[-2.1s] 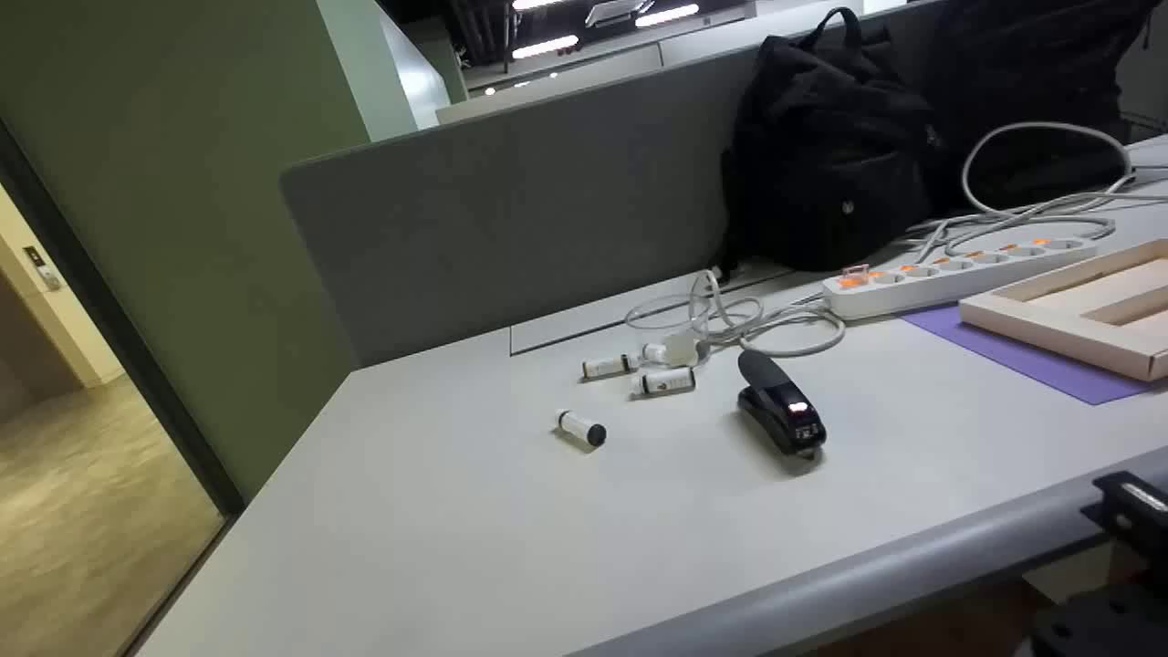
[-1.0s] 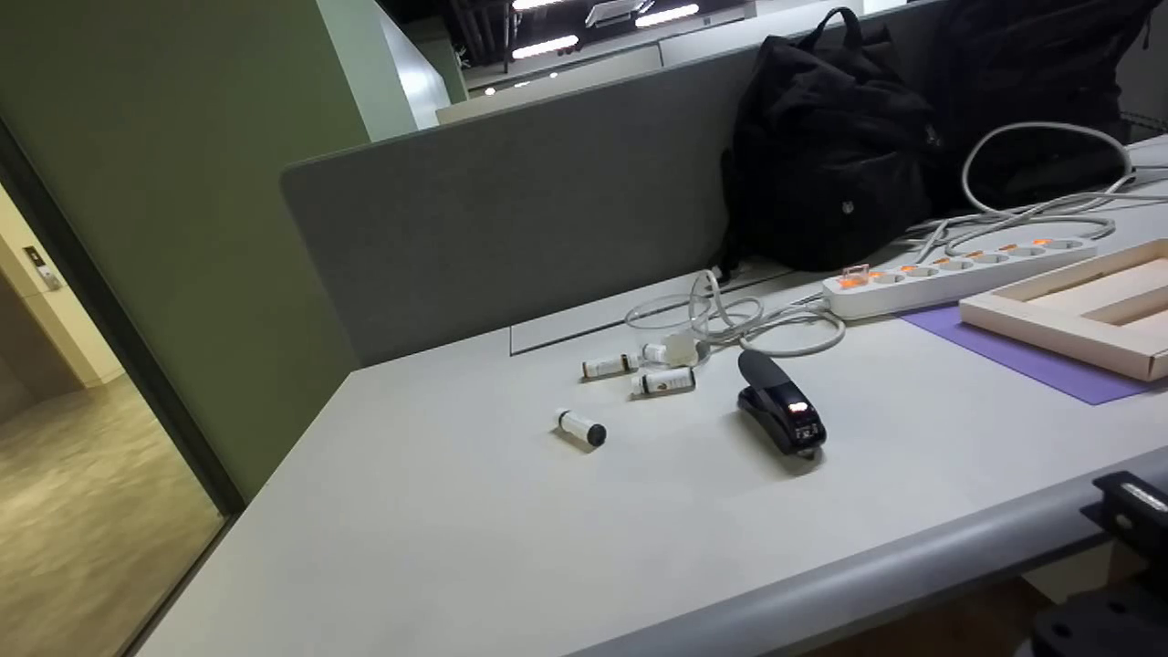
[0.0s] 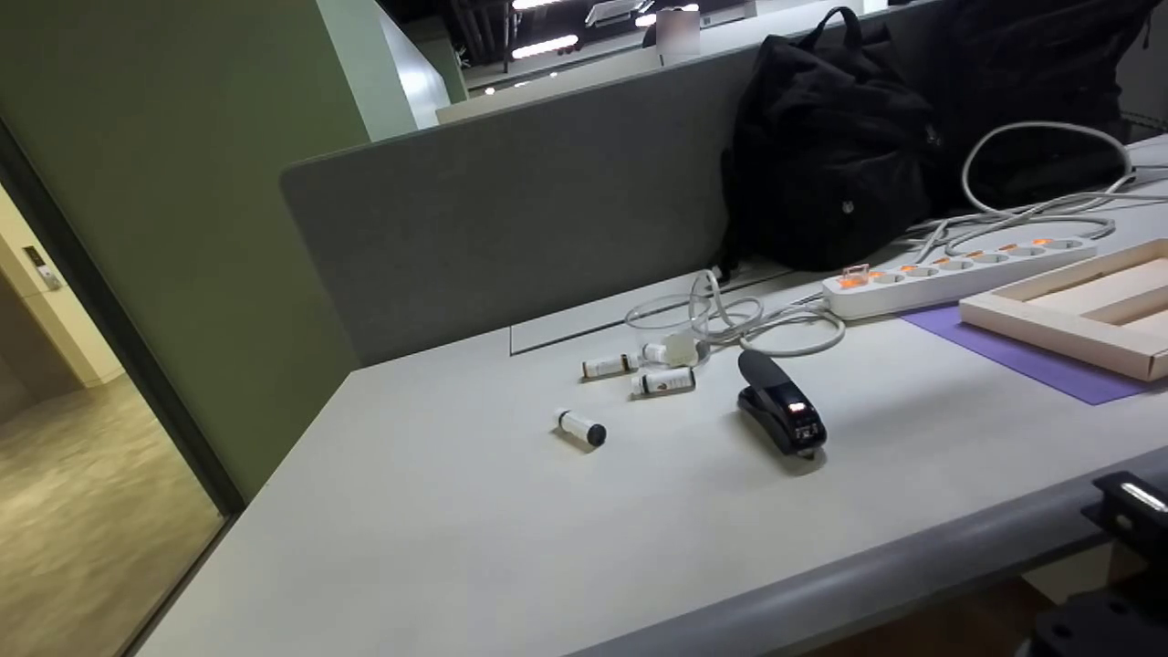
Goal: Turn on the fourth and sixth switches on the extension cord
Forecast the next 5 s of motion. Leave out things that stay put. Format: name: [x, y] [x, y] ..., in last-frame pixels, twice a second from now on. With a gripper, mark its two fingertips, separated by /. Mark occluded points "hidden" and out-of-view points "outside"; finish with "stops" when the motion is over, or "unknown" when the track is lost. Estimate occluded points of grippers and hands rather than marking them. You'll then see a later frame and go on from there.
gripper: outside/[902, 2] [948, 30]/[889, 55] [943, 38]/[885, 62] [921, 149]/[892, 159] [908, 214]/[907, 214] [938, 219]/[937, 219] [957, 242]/[956, 242] [940, 255]/[939, 255] stops

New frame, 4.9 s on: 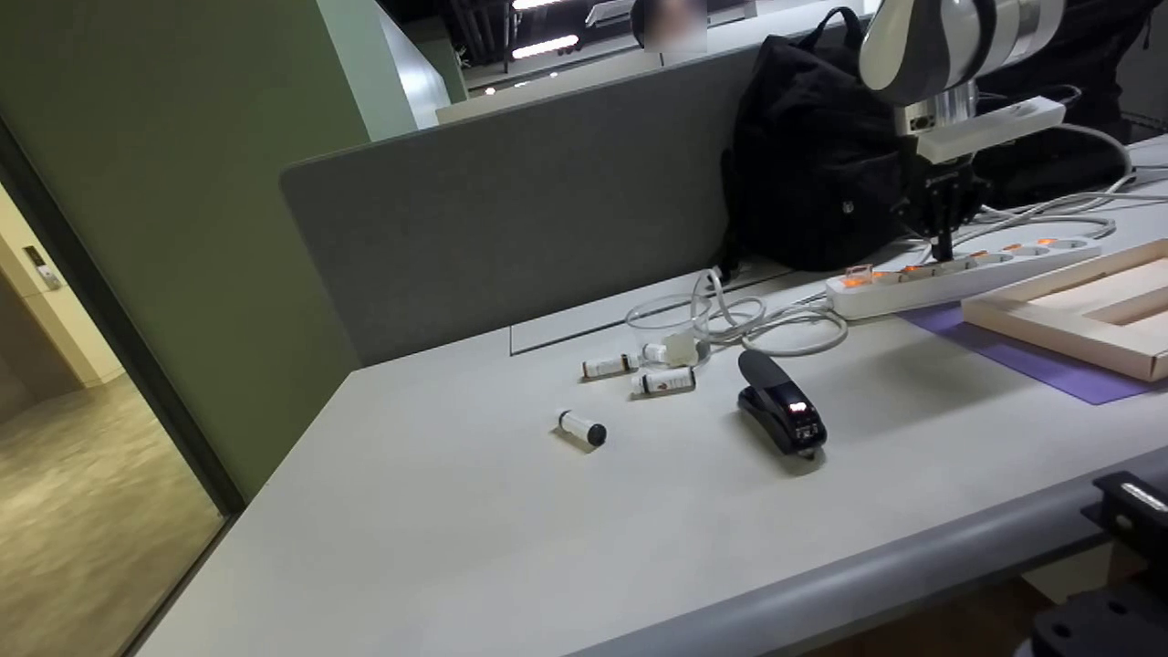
white power strip with orange switches: [964, 277] [977, 276] [991, 274] stops
gripper: [943, 257]/[942, 257] [981, 254]/[981, 254] [1011, 245]/[1010, 245] [1046, 221]/[1045, 221] [1040, 232]/[1039, 232] [1049, 243]/[1049, 243] [1050, 242]/[1050, 242] [1051, 243]/[1050, 243] [1065, 240]/[1064, 240] stops

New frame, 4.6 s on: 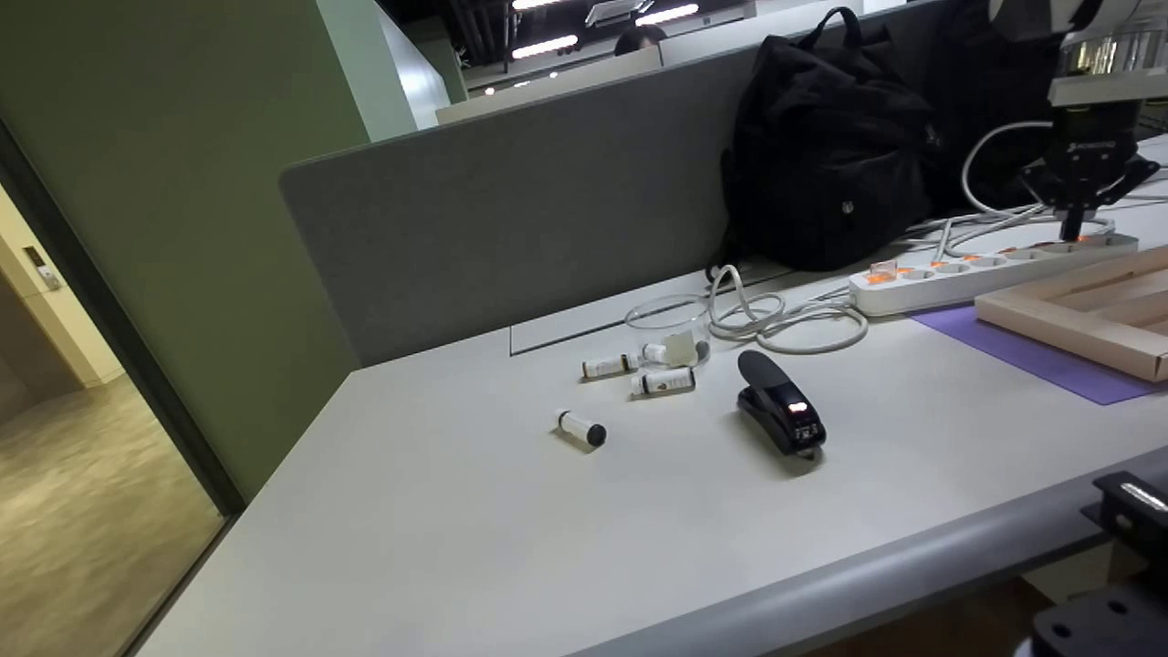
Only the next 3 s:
gripper: [1073, 238]/[1072, 238] [1065, 238]/[1064, 238] [1035, 238]/[1034, 238] [1052, 229]/[1051, 229] [1047, 240]/[1046, 240] [1045, 240]/[1044, 240] [1016, 187]/[1016, 187]

